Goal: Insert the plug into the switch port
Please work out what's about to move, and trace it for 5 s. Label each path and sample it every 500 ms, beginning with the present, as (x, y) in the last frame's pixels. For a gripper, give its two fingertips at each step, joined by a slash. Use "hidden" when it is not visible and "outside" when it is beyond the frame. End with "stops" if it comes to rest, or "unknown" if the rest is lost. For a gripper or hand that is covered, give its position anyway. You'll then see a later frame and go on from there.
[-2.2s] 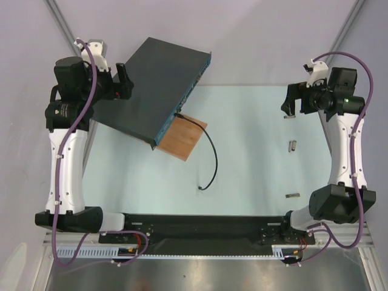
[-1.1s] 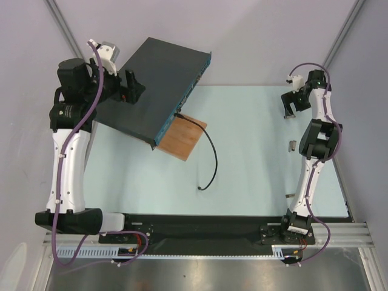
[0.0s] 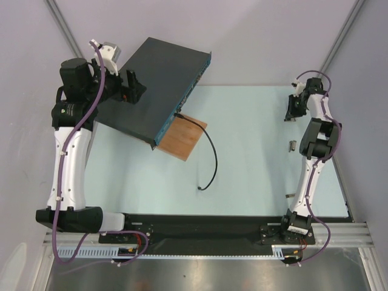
small metal plug module: (290, 119) hidden (292, 126) (291, 127) (279, 106) (245, 83) (217, 80) (209, 85) (206, 99) (204, 127) (206, 147)
robot's left gripper: (123, 80)/(145, 87) (124, 80)/(145, 87) (125, 81)/(146, 88) (124, 81)/(145, 87) (134, 80)/(154, 89) (185, 78)/(202, 96) (204, 88)/(220, 97) (209, 90)/(213, 92) (202, 93)/(202, 93) (204, 140)/(204, 140) (206, 156)/(206, 156)
robot's right gripper: (286, 118)/(288, 118) (278, 127)/(291, 130) (291, 123)/(306, 124) (289, 124)/(297, 125) (278, 110)/(278, 110) (245, 66)/(245, 66) (213, 74)/(213, 74) (211, 82)/(211, 82) (226, 85)/(236, 86) (227, 134)/(231, 111) (216, 156)/(213, 141)

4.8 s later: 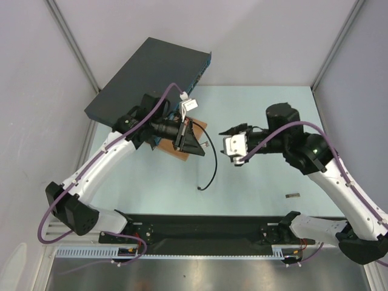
small metal plug module: (204, 145) (208, 150) (207, 152) (207, 141) (212, 106) (201, 107) (196, 113) (188, 114) (187, 109) stops
robot's left gripper: (204, 153)/(204, 153) (207, 158)/(207, 158) (208, 158)/(208, 158) (203, 146)/(207, 149) (137, 89)/(151, 94) (112, 127)/(124, 120) (122, 136)/(130, 127) (123, 130)/(130, 121) (128, 129)/(132, 121) stops
robot's right gripper: (221, 150)/(219, 134) (213, 157)/(209, 144) (210, 154)/(207, 146) (212, 145)/(211, 142) (223, 107)/(224, 105) (207, 112)/(207, 110) (201, 120)/(202, 118) (195, 121)/(196, 120) (193, 115)/(194, 114) stops

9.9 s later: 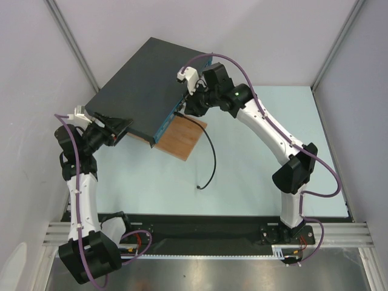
small metal plug module: (184, 104) (182, 104) (182, 105) (182, 105) (182, 105) (182, 104) (181, 104) (179, 103) (172, 104) (169, 106) (167, 107)
wooden base board: (174, 133) (174, 133) (174, 133) (174, 133) (174, 133) (174, 133) (174, 133) (172, 133) (167, 133) stops
black cable: (205, 148) (205, 148) (203, 149) (203, 148) (204, 148) (204, 148) (204, 147) (202, 147) (188, 148) (183, 149) (181, 150)
robot's left gripper: (129, 127)/(132, 119) (129, 127)/(132, 119) (129, 127)/(132, 119) (129, 127)/(132, 119) (129, 126)/(132, 119) (129, 126)/(132, 119) (129, 126)/(132, 118) (128, 125)/(130, 117) (119, 118)/(120, 110) (112, 115)/(113, 106) (109, 118)/(111, 110)
robot's right gripper: (185, 112)/(186, 110) (181, 111)/(183, 109) (186, 117)/(193, 106) (188, 114)/(190, 111) (186, 113)/(187, 111) (183, 109)/(184, 108) (182, 107)/(182, 107) (180, 108)/(182, 106) (183, 112)/(191, 104) (205, 111)/(215, 103) (246, 114)/(259, 110)

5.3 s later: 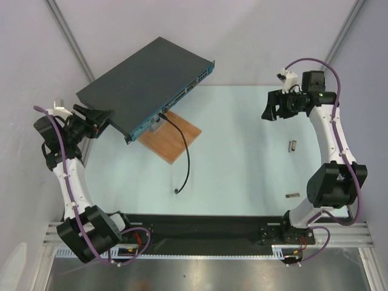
small metal plug module: (293, 195) (293, 195) (293, 195) (293, 195) (293, 195) (293, 195) (291, 192) (288, 186) (274, 168) (244, 135) (221, 132)
robot's left gripper: (108, 120)/(111, 112) (105, 124)/(107, 116) (93, 127)/(99, 114) (77, 131)/(90, 117) (81, 129)/(99, 122) (89, 125)/(107, 124) (90, 122)/(108, 122) (86, 121)/(104, 118) (94, 106)/(112, 106) (154, 99)/(167, 106) (201, 127)/(208, 133)
robot's right gripper: (262, 117)/(275, 114) (273, 122)/(287, 120) (281, 129)/(295, 128) (290, 150)/(304, 149) (293, 177)/(307, 177) (295, 193)/(308, 186) (294, 194)/(300, 181) (293, 196)/(295, 189) (284, 170)/(284, 168) (246, 137)/(247, 136) (216, 138)/(216, 136)

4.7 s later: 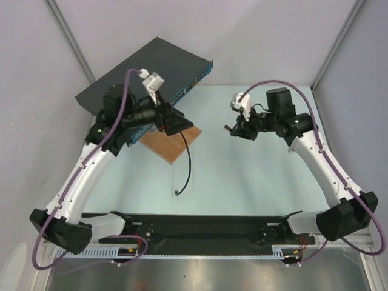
small metal plug module: (229, 129) (215, 134) (207, 135) (206, 132) (208, 131) (207, 130) (201, 121) (193, 115) (183, 114) (178, 115) (174, 112)
robot's left gripper: (184, 115)/(193, 123) (205, 130)/(211, 135) (209, 133)/(209, 133) (203, 130)/(203, 130) (204, 129)/(204, 129) (204, 129)/(204, 129) (176, 96)/(180, 101) (104, 106)/(113, 101) (109, 127)/(115, 117) (113, 124)/(115, 115) (115, 124)/(115, 116)
robot's right gripper: (231, 133)/(232, 131) (212, 138)/(212, 137) (211, 139)/(212, 133) (218, 145)/(220, 127) (208, 140)/(209, 126) (207, 133)/(207, 132) (205, 126)/(205, 124) (196, 115)/(197, 114) (184, 121)/(185, 119) (181, 123)/(183, 121) (178, 118)/(179, 116)

